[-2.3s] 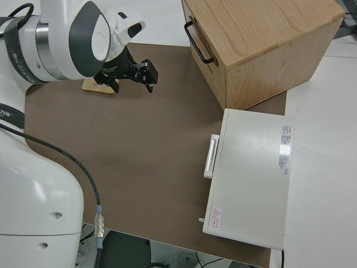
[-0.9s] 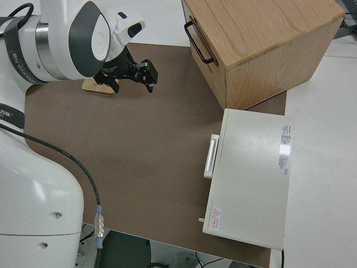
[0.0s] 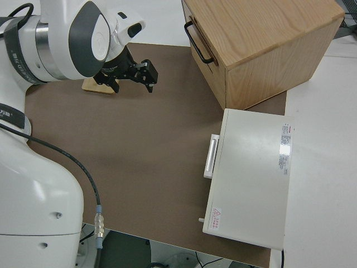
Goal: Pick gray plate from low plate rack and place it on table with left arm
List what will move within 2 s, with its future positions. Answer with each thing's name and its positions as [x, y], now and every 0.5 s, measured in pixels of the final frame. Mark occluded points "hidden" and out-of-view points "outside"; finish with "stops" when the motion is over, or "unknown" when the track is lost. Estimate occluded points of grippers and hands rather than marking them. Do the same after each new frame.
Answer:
gray plate: [12, 130] [15, 130] [19, 131] [22, 131] [22, 131]

